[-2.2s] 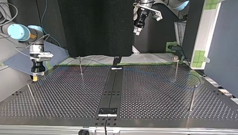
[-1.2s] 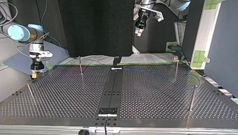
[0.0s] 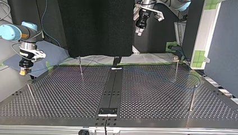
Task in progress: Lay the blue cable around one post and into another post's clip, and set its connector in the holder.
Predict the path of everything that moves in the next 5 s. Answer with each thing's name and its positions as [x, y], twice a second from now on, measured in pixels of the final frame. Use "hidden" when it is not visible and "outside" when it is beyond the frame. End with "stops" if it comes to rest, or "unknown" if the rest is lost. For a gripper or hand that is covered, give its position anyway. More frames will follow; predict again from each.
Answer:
robot's right gripper: [26, 72] [29, 74] [31, 74] [31, 73] [30, 74] [27, 75] [26, 76] [28, 76] [29, 77] stops

